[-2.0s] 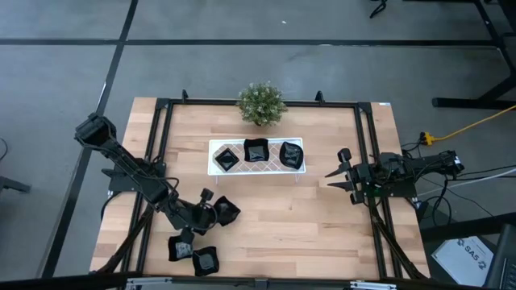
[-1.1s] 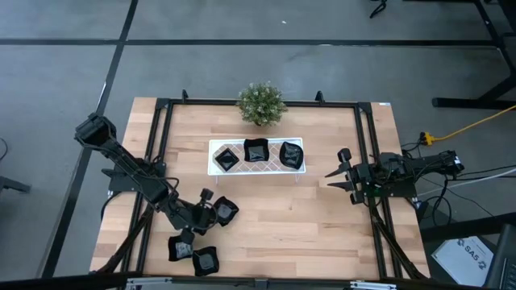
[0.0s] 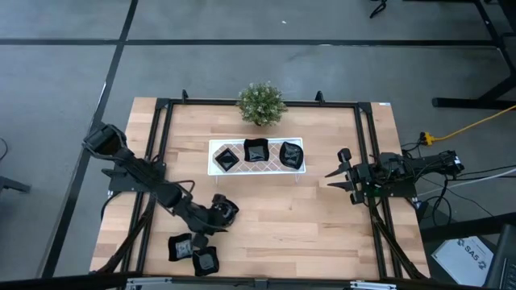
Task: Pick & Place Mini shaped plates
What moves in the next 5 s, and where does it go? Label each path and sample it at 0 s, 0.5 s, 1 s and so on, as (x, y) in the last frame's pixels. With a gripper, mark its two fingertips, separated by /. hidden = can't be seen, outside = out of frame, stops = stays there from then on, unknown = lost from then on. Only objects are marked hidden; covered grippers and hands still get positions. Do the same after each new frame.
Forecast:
black wavy mini plate: (224, 211) (224, 211) (224, 210) (226, 210) (231, 211) (241, 209) (258, 192) (268, 174) (271, 160) (273, 152) (280, 152)
robot's left gripper: (231, 227)/(229, 231) (227, 221)/(225, 225) (225, 222)/(225, 223) (226, 223)/(226, 223) (230, 222)/(230, 222) (239, 220)/(239, 220) (254, 206)/(254, 206) (264, 185)/(264, 185) (266, 171)/(266, 171) (266, 160)/(266, 160) (271, 165)/(271, 165)

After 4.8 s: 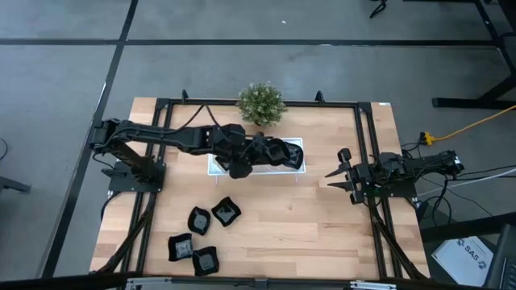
black wavy mini plate: (275, 151) (288, 153) stops
robot's left gripper: (269, 163)/(269, 163) (280, 165)/(280, 165) (285, 162)/(285, 162) (283, 161)/(283, 162) (285, 160)/(284, 161) (286, 158)/(283, 162) (286, 160)/(281, 165) (285, 153)/(281, 161) (272, 164)/(268, 172) (246, 195)/(242, 204) (224, 217)/(221, 226)

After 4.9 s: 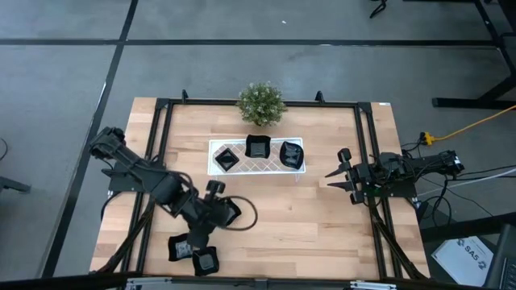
black square mini plate: (227, 211) (227, 211) (227, 211) (227, 211) (227, 211) (227, 212) (233, 212) (241, 213) (249, 213) (254, 198) (258, 173)
robot's left gripper: (226, 214)/(223, 223) (219, 214)/(217, 223) (219, 217)/(215, 225) (222, 216)/(218, 223) (223, 218)/(220, 223) (222, 222)/(222, 222) (226, 223)/(226, 223) (232, 225)/(232, 226) (242, 225)/(242, 225) (246, 210)/(246, 210) (256, 179)/(256, 179)

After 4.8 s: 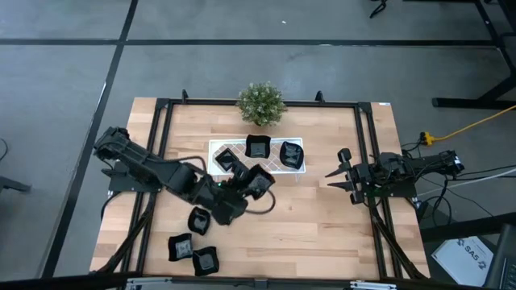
black square mini plate: (258, 181) (258, 160) (258, 147) stops
robot's left gripper: (252, 192)/(252, 192) (258, 162)/(258, 162) (256, 156)/(256, 156) (258, 156)/(258, 156) (257, 153)/(257, 154) (257, 151)/(258, 155) (257, 167)/(256, 174) (244, 202)/(241, 208) (227, 215)/(225, 220) (226, 217)/(224, 222) (225, 219)/(223, 224)

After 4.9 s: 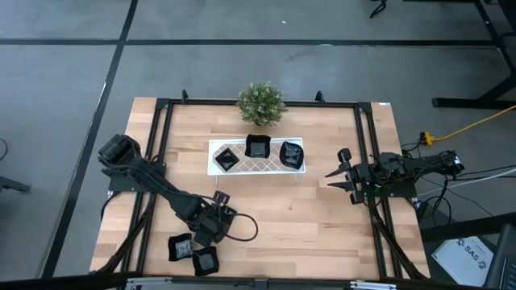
small black square dish: (227, 214) (227, 214) (228, 214) (230, 216) (232, 217) (233, 213) (235, 199) (234, 180) (229, 165) (228, 160) (228, 160)
robot's left gripper: (226, 218)/(224, 222) (227, 221)/(224, 225) (229, 221)/(228, 223) (230, 222)/(230, 223) (231, 224)/(231, 224) (232, 219)/(232, 219) (231, 206)/(231, 206) (233, 188)/(233, 188) (228, 171)/(228, 171) (225, 168)/(225, 168) (221, 163)/(221, 163)

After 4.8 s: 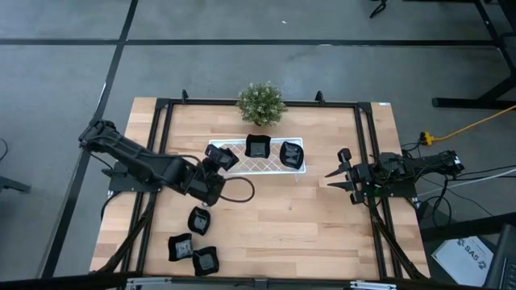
robot's left gripper: (222, 166)/(222, 166) (224, 167)/(224, 167) (226, 164)/(225, 166) (225, 169)/(224, 174) (221, 193)/(220, 200) (213, 213)/(212, 220) (212, 230)/(211, 236) (212, 228)/(214, 233) (206, 226)/(210, 229) stops

